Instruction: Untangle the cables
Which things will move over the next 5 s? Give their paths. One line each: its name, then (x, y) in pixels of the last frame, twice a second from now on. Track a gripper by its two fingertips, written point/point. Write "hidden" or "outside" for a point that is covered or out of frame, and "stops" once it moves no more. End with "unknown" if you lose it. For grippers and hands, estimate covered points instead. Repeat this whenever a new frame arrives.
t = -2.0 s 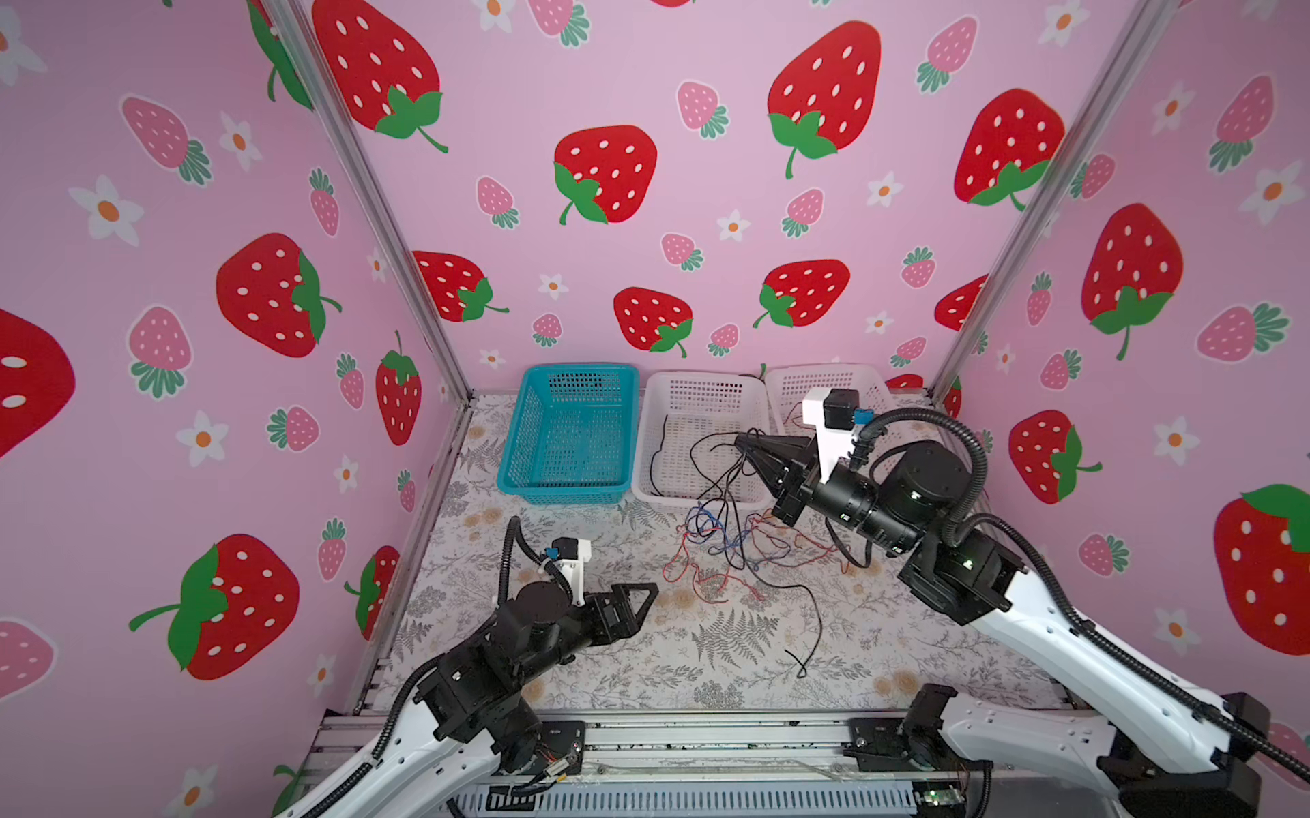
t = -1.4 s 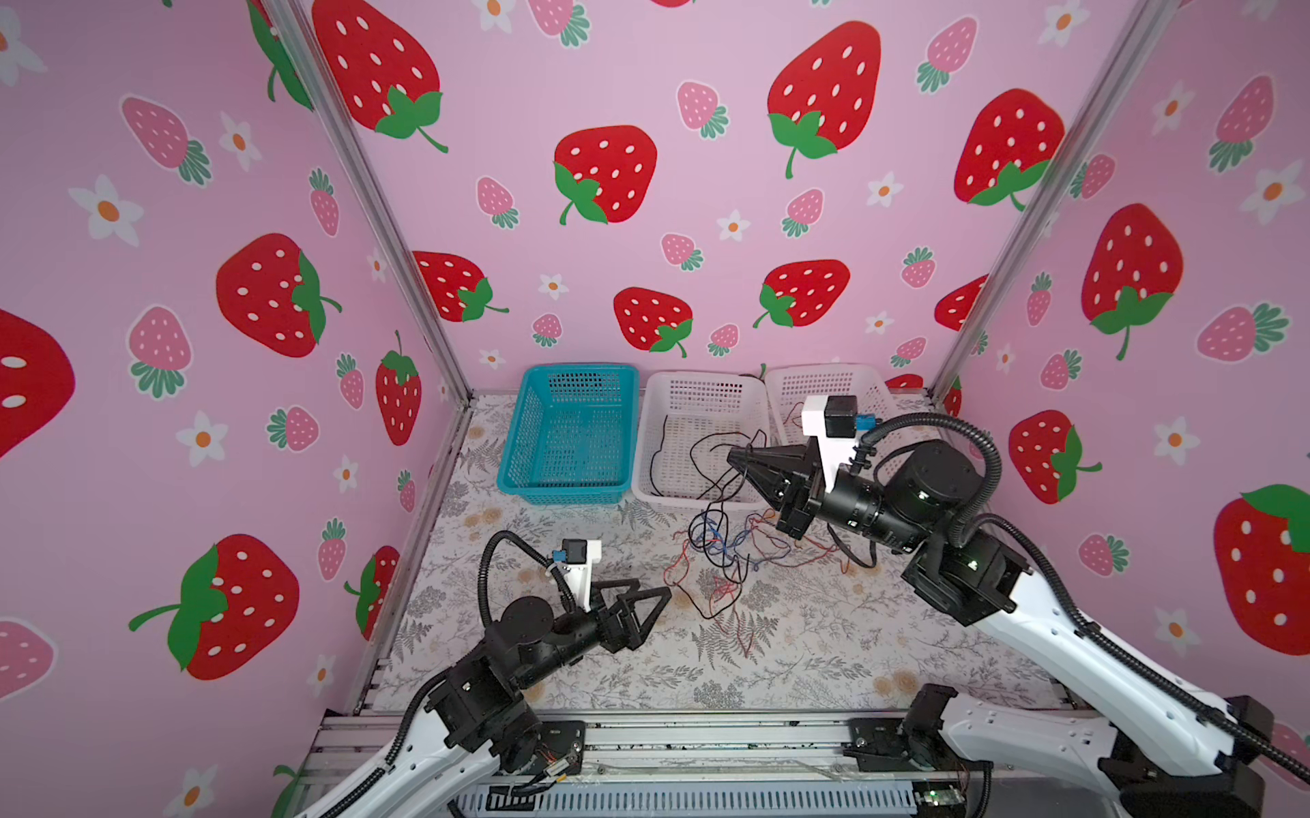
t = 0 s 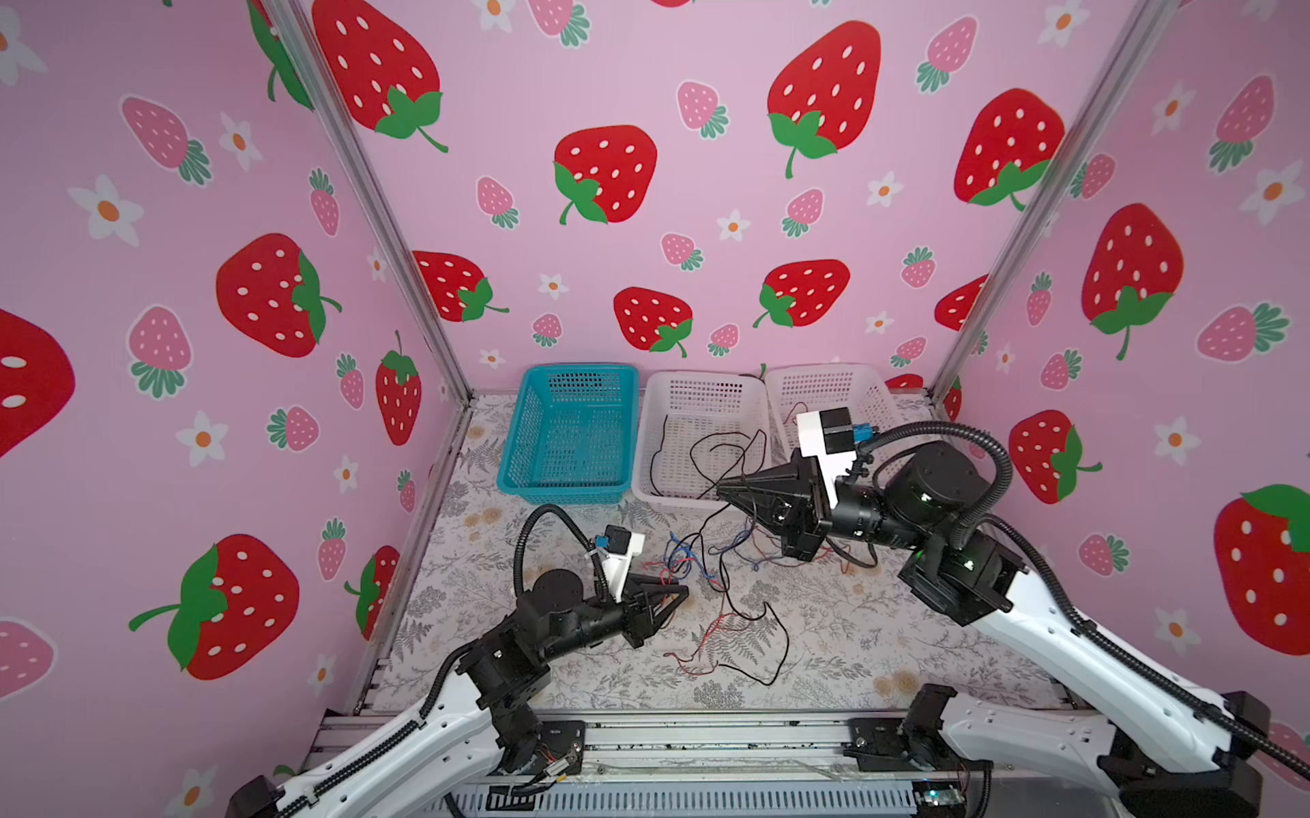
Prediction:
black cable: (733, 564) (723, 532) (745, 495) (749, 401) (675, 356) (692, 410) (702, 437) (708, 454) stops
blue cable: (680, 556) (671, 554) (643, 579) (631, 589) (631, 589) (631, 589) (631, 589) (634, 586) (643, 578) (649, 581) (654, 591)
red cable: (680, 585) (669, 589) (647, 607) (643, 611) (643, 611) (643, 611) (643, 611) (644, 611) (650, 608) (653, 609) (658, 615)
robot's left gripper: (679, 584)/(687, 591) (679, 596)/(680, 596) (653, 618)/(654, 618) (643, 624)/(644, 625) (645, 623)/(646, 623) (642, 627)/(643, 627) (642, 628)/(643, 628) (646, 626)/(646, 626) (658, 612)/(658, 613) (666, 618)/(667, 618) (671, 624)/(671, 624)
robot's right gripper: (719, 488)/(719, 488) (731, 461)/(731, 460) (781, 349)/(782, 348) (750, 261)/(750, 261) (720, 272)/(720, 272) (711, 322)/(711, 322) (701, 358)/(705, 357) (708, 384)/(728, 380) (683, 552)/(693, 533) (672, 594)/(675, 580) (667, 586)/(671, 576)

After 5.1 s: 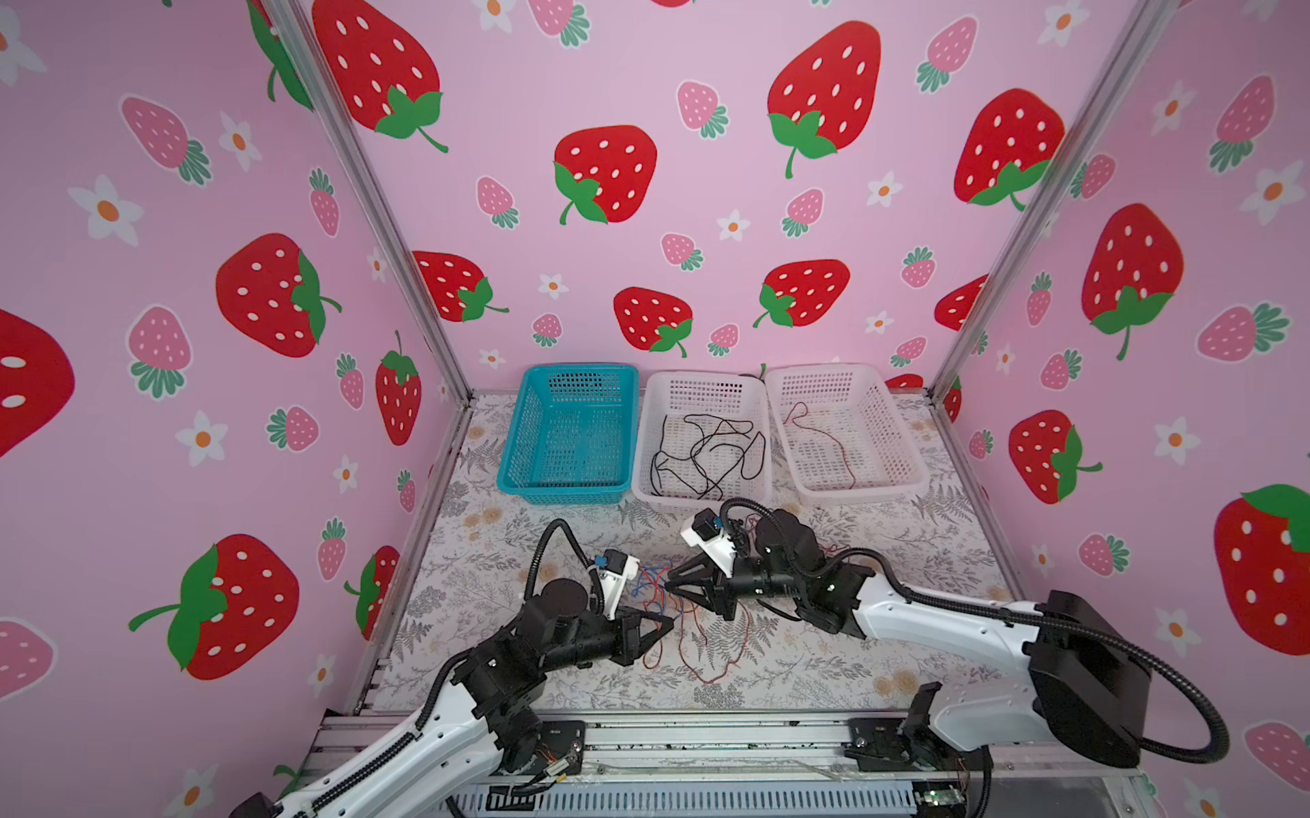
blue cable: (655, 593) (663, 606) (667, 616) (665, 597) (671, 601) (675, 600) (681, 610) (685, 613) (685, 611) (675, 604) (662, 602)
red cable: (659, 616) (663, 618) (668, 616) (674, 589) (684, 566) (692, 560) (694, 566) (695, 575) (705, 568) (739, 535) (793, 523)
robot's left gripper: (671, 624)/(672, 624) (673, 625)/(674, 626) (675, 628)/(676, 628) (669, 625)/(687, 636) (659, 615)/(672, 637) (649, 605)/(661, 628) (659, 596)/(667, 614) (664, 600)/(667, 606) (661, 606)/(661, 606) (650, 611)/(650, 611) (638, 612)/(638, 613)
robot's right gripper: (667, 584)/(670, 576) (674, 571)/(681, 558) (674, 576)/(674, 576) (694, 542)/(694, 542) (710, 529)/(710, 529) (722, 518)/(723, 518) (714, 531)/(714, 531) (713, 537)/(713, 536) (717, 531)/(717, 530) (761, 502)/(761, 502) (842, 483)/(843, 483)

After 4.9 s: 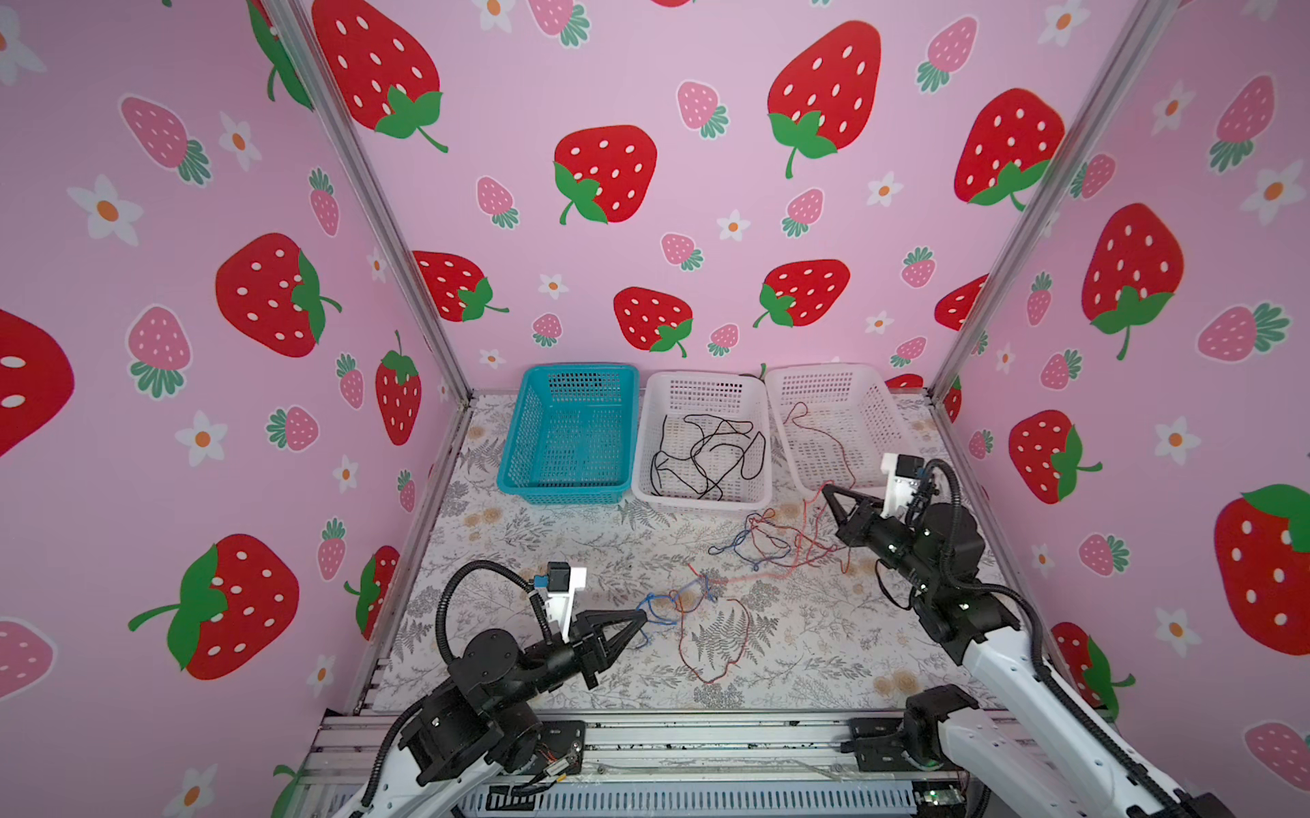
blue cable: (667, 607) (641, 583) (634, 554) (626, 532) (620, 513) (619, 505) (595, 466) (580, 438) (574, 444) (566, 460) (559, 458)
red cable: (788, 534) (815, 479) (844, 450) (849, 430) (843, 443) (843, 440) (843, 440) (850, 440) stops
robot's left gripper: (644, 615)/(644, 615) (611, 599)/(611, 599) (605, 569)/(606, 570) (601, 544)/(602, 544) (594, 523)/(595, 523) (593, 514)/(594, 514) (584, 478)/(585, 478) (560, 434)/(561, 434) (562, 436)/(564, 436) (550, 434)/(573, 424) (521, 431)/(566, 411)
robot's right gripper: (823, 489)/(823, 490) (885, 461)/(886, 461) (915, 446)/(916, 446) (925, 437)/(925, 437) (903, 441)/(903, 441) (892, 430)/(902, 440) (874, 410)/(896, 432) (835, 458)/(861, 470) (777, 554)/(801, 552) (779, 566)/(804, 562) (771, 565)/(797, 561)

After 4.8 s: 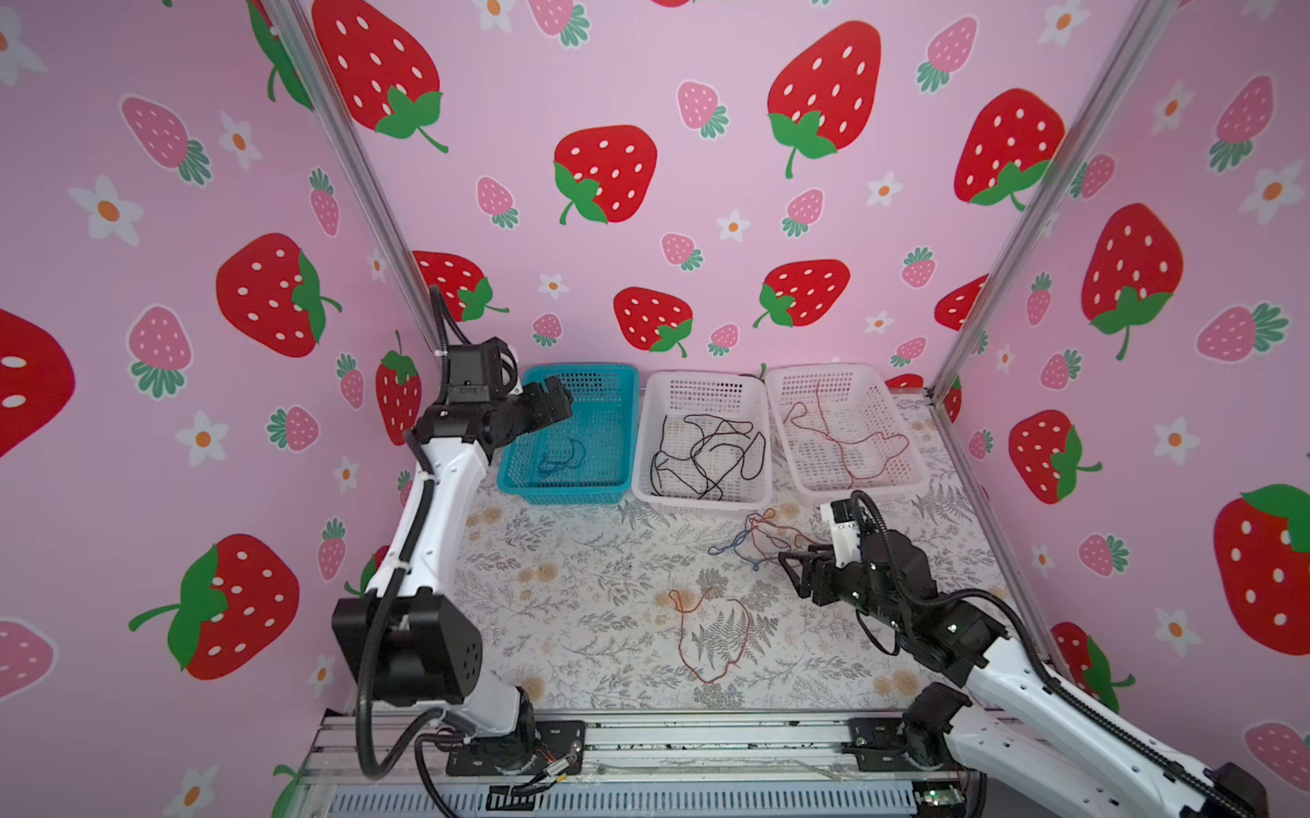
red cable: (710, 636) (710, 636) (710, 636) (716, 655) (716, 624) (794, 454) (838, 431) (837, 444) (835, 454) stops
robot's left gripper: (527, 415)/(571, 397) (524, 493)/(570, 473) (531, 556)/(577, 537) stops
robot's right gripper: (780, 555)/(808, 551) (747, 598)/(770, 589) (737, 629)/(755, 620) (744, 620)/(746, 620) (751, 599)/(751, 599) (837, 454)/(837, 454) (899, 434)/(899, 434) (892, 427)/(905, 440) (864, 482)/(887, 504) (830, 539)/(855, 556) (843, 552)/(845, 554)

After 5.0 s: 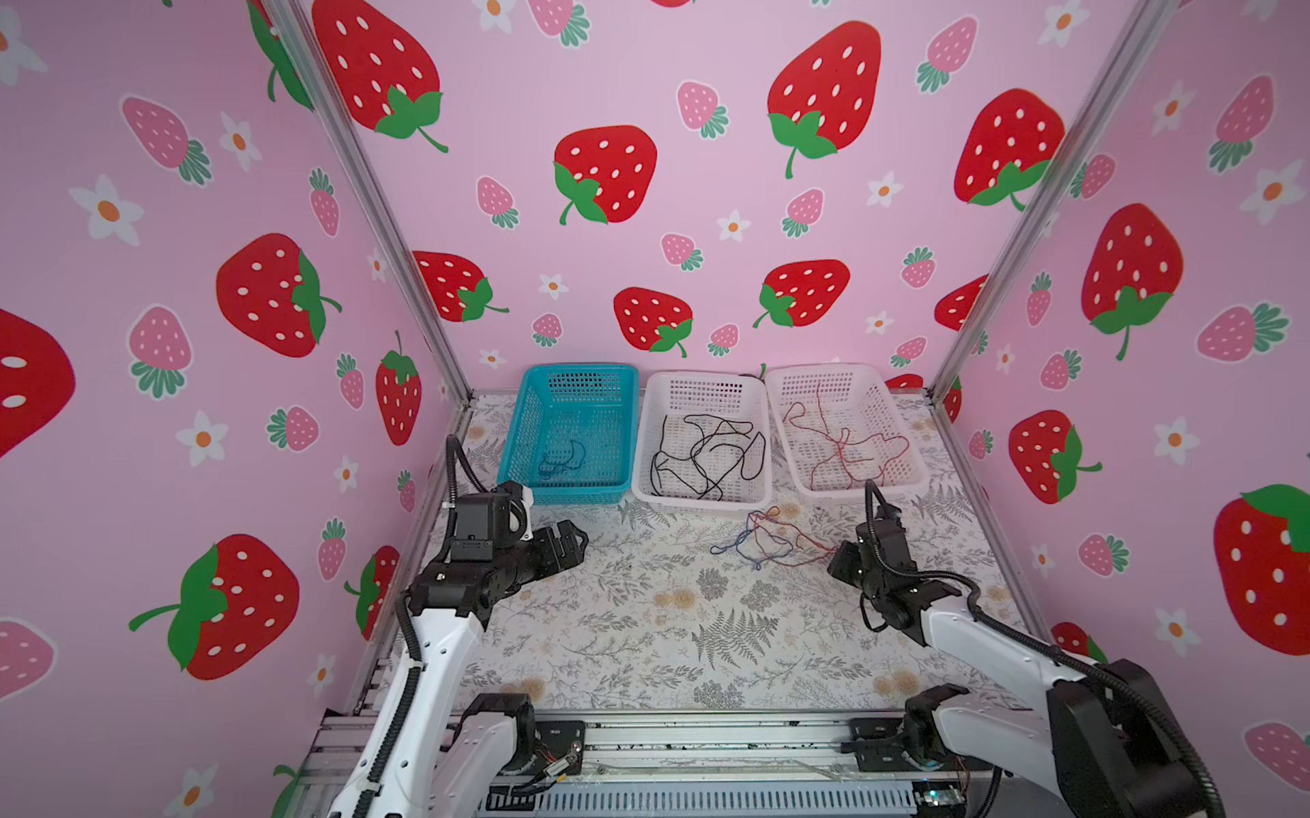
red cable: (790, 540) (767, 534) (741, 534) (727, 538) (713, 540) (703, 542) (694, 546) (689, 548) (686, 545) (694, 535) (703, 524)
blue cable: (753, 546) (746, 550) (755, 584) (734, 596) (718, 599) (720, 607) (719, 605) (718, 614) (720, 619) (715, 609) (709, 596)
robot's left gripper: (541, 555)/(586, 539) (582, 567)/(623, 554) (628, 581)/(656, 571) (673, 595)/(697, 601) (679, 596)/(702, 603) (697, 603)/(718, 615) (703, 614)/(720, 626) (708, 620)/(721, 629) (712, 622)/(719, 628) (714, 623)/(714, 623) (688, 620)/(700, 632)
robot's right gripper: (844, 553)/(845, 553) (832, 538)/(832, 538) (802, 515)/(802, 515) (785, 520)/(786, 520) (776, 519)/(776, 519) (764, 520)/(765, 520) (755, 521)/(755, 521) (747, 523)/(748, 523) (749, 520)/(749, 520) (757, 514)/(757, 514) (772, 511)/(772, 511)

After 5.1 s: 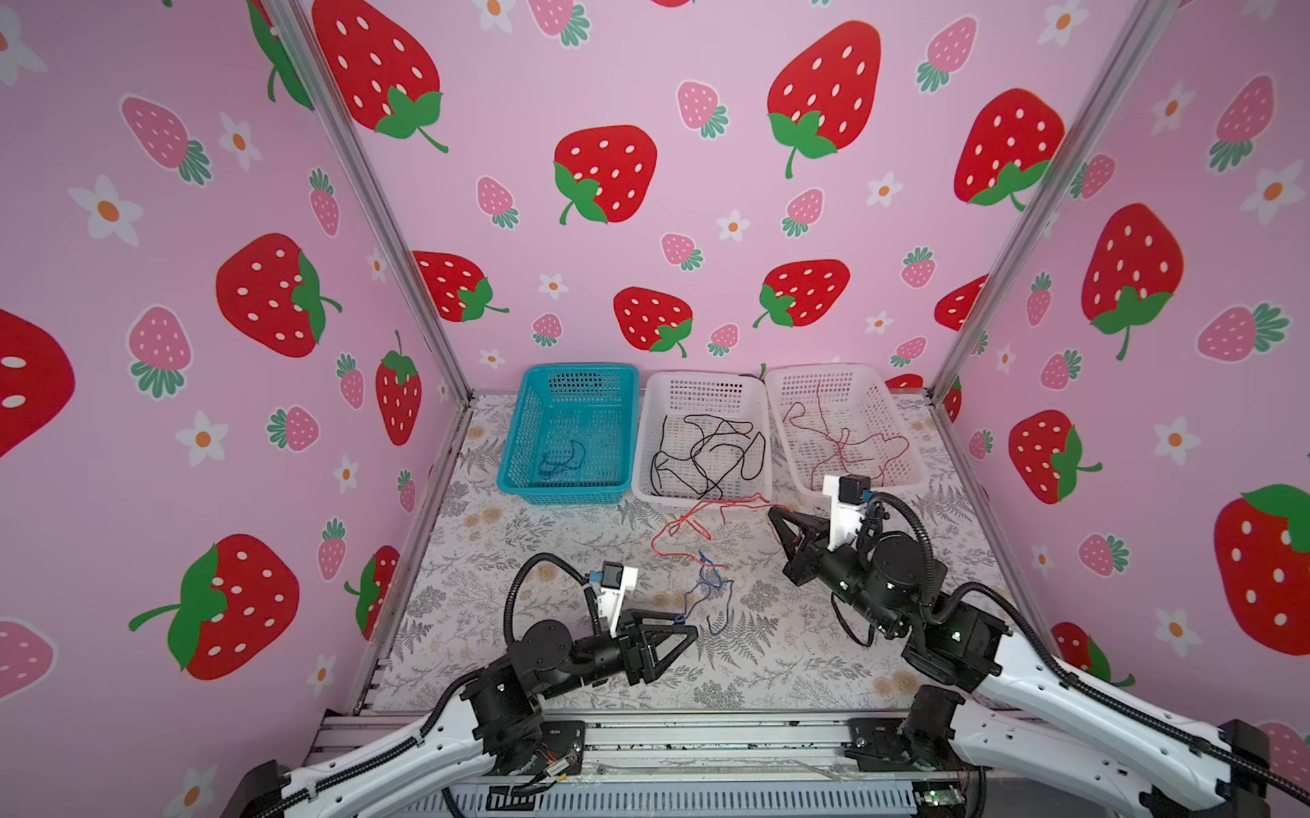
red cable: (704, 524) (697, 529) (688, 533) (678, 538) (675, 540) (729, 528) (745, 525) (722, 534) (710, 539) (711, 536) (719, 547)
blue cable: (708, 595) (688, 582) (686, 588) (687, 597) (681, 608) (684, 608) (681, 607) (685, 603) (693, 599) (692, 595) (667, 532)
robot's left gripper: (684, 619)/(696, 632) (672, 607)/(681, 613) (668, 606)/(677, 607) (679, 604)/(684, 605) (681, 606)/(681, 606) (676, 612)/(676, 612) (644, 609)/(644, 609) (678, 604)/(678, 605) (683, 605)/(683, 605) (688, 603)/(688, 603) (663, 560)/(663, 560)
robot's right gripper: (771, 511)/(771, 511) (763, 513)/(763, 513) (746, 523)/(746, 523) (737, 526)/(737, 526) (745, 521)/(745, 521) (792, 518)/(792, 518) (826, 532)/(826, 532) (780, 536)/(781, 536) (776, 530)/(777, 530) (772, 529)/(772, 529) (786, 547)/(786, 547)

